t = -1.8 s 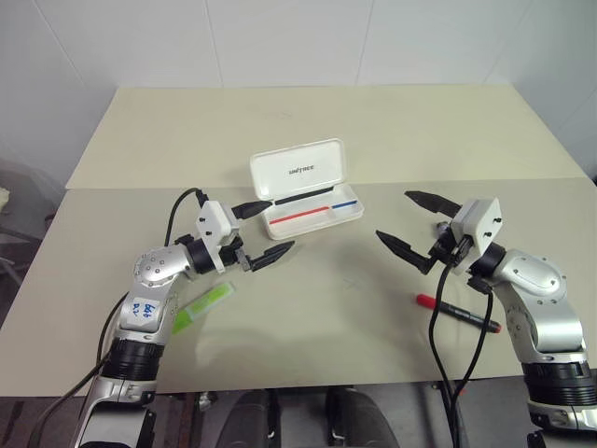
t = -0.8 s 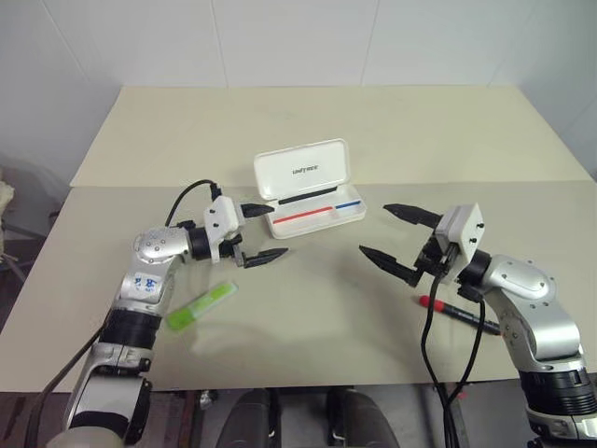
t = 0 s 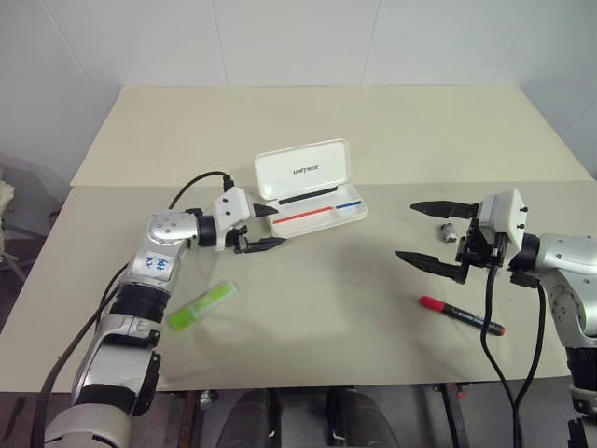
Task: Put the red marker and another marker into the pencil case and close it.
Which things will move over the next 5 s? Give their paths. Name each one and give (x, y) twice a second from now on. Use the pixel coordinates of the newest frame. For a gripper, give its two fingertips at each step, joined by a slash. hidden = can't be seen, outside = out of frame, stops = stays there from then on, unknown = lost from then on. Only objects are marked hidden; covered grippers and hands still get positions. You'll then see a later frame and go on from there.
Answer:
white pencil case: (311, 189) (312, 189) (313, 189) (313, 188) (327, 211) (341, 233) (351, 241) stops
left gripper: (279, 211)/(286, 239) (287, 217)/(293, 240) (295, 223)/(299, 242) (300, 229)/(303, 238) (308, 251)/(310, 260) (315, 274)/(317, 281) (323, 282)/(325, 291) (332, 280)/(336, 300) (346, 268)/(354, 311) (354, 268)/(363, 315) (335, 262)/(336, 314)
right gripper: (409, 206)/(395, 252) (413, 204)/(395, 251) (418, 202)/(396, 249) (422, 200)/(396, 247) (419, 199)/(394, 246) (416, 199)/(392, 246) (410, 205)/(388, 251) (403, 209)/(381, 255) (397, 214)/(377, 259) (432, 224)/(404, 260) (459, 269)/(439, 309)

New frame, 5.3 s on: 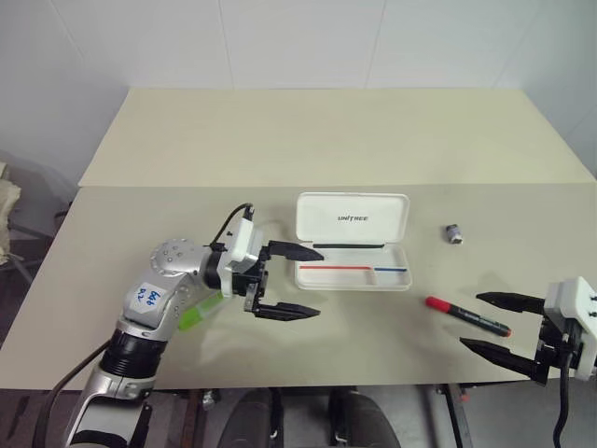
white pencil case: (354, 243) (354, 243) (350, 243) (343, 241) (342, 241) stops
black marker with red cap: (468, 316) (470, 319) (467, 315) (434, 280) (369, 253) (336, 250) stops
green highlighter: (208, 306) (207, 308) (205, 309) (199, 311) (198, 312) (193, 314) (190, 314) (190, 314) (190, 314) (193, 315) (193, 306)
small grey eraser: (454, 234) (456, 235) (452, 233) (444, 230) hidden hidden hidden hidden (433, 224) (437, 226) (437, 226)
left gripper: (324, 259)/(320, 313) (286, 245)/(284, 295) (283, 241)/(282, 291) (270, 238)/(272, 287) (258, 241)/(263, 290) (257, 243)/(265, 292) (257, 242)/(265, 290) (226, 260)/(237, 305) (188, 282)/(202, 323) (188, 293)/(203, 330) (196, 298)/(204, 313)
right gripper: (476, 296)/(460, 339) (465, 307)/(453, 343) (465, 309)/(459, 320) (431, 273)/(428, 286) (369, 246)/(368, 259) (334, 239)/(333, 256) (326, 219)/(326, 259) (349, 217)/(350, 268) (382, 229)/(388, 287) (376, 232)/(385, 291) (376, 230)/(384, 288)

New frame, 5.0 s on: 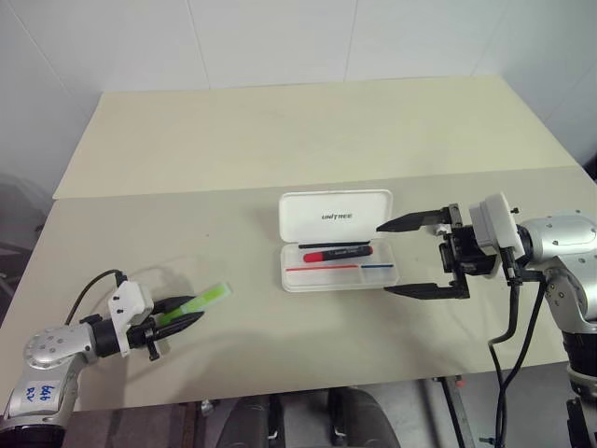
green highlighter: (193, 306) (240, 295) (284, 276) (309, 271) (328, 272) (331, 273) (330, 273) (327, 273) (324, 273) (321, 273) (317, 272)
left gripper: (196, 298)/(204, 313) (246, 287)/(252, 303) (289, 268)/(292, 286) (312, 263)/(313, 282) (329, 264)/(330, 283) (331, 260)/(331, 287) (329, 252)/(328, 294) (283, 216)/(285, 259) (276, 218)/(280, 263) (274, 215)/(279, 261) (273, 211)/(282, 257)
right gripper: (376, 230)/(384, 288) (395, 245)/(396, 300) (416, 265)/(409, 314) (423, 269)/(410, 316) (424, 270)/(407, 316) (428, 266)/(405, 306) (435, 261)/(406, 293) (440, 237)/(401, 247) (453, 222)/(406, 223) (451, 220)/(426, 218) (450, 220)/(437, 224)

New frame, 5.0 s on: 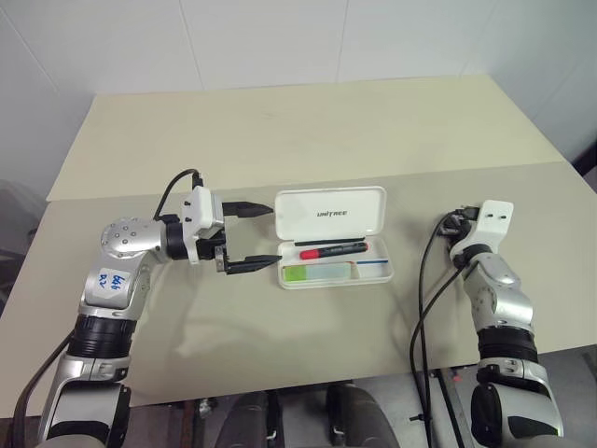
white pencil case: (333, 238) (334, 238) (335, 238) (335, 238) (335, 238) (335, 238) (335, 238) (336, 238) (341, 239) (344, 242) (348, 255)
black marker with red cap: (334, 251) (334, 251) (335, 251) (335, 251) (335, 251) (335, 251) (335, 251) (336, 251) (340, 252) (343, 254) (346, 257)
small grey eraser: (442, 225) (422, 224) (397, 230) (377, 261) (380, 268) (376, 273) (376, 273) (377, 273) (381, 274) stops
left gripper: (273, 211)/(282, 257) (276, 219)/(284, 266) (281, 230)/(289, 277) (294, 241)/(300, 289) (300, 239)/(304, 289) (298, 233)/(304, 282) (282, 223)/(289, 262) (263, 232)/(265, 241) (268, 218)/(271, 222) (289, 207)/(291, 210) (305, 216)/(307, 219)
right gripper: (450, 220)/(437, 224) (423, 218)/(414, 224) (392, 223)/(386, 231) (370, 255)/(367, 266) (372, 258)/(368, 274) (367, 242)/(361, 281) (380, 229)/(374, 270) (398, 208)/(389, 253) (391, 204)/(382, 251) (387, 202)/(377, 250) (390, 209)/(382, 257)

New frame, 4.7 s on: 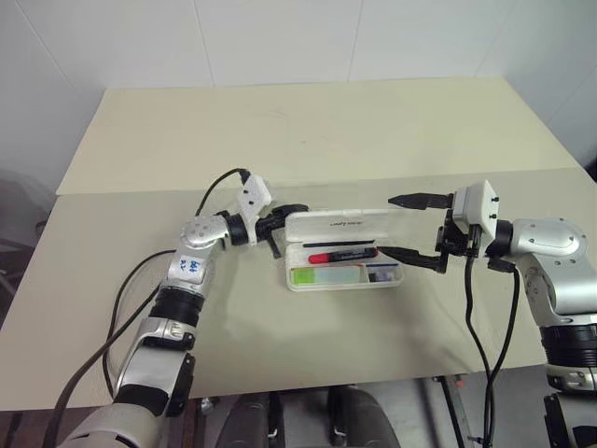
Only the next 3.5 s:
white pencil case: (344, 249) (350, 259) (350, 263) stops
left gripper: (306, 206)/(309, 209) (305, 223)/(306, 226) (324, 248)/(325, 251) (334, 259)/(335, 262) (337, 262)/(338, 265) (321, 255)/(326, 265) (276, 233)/(291, 259) (243, 216)/(264, 255)
right gripper: (388, 201)/(377, 248) (391, 215)/(385, 263) (400, 215)/(394, 263) (403, 215)/(394, 262) (401, 213)/(390, 259) (403, 213)/(390, 257) (414, 219)/(398, 259) (426, 223)/(407, 261)

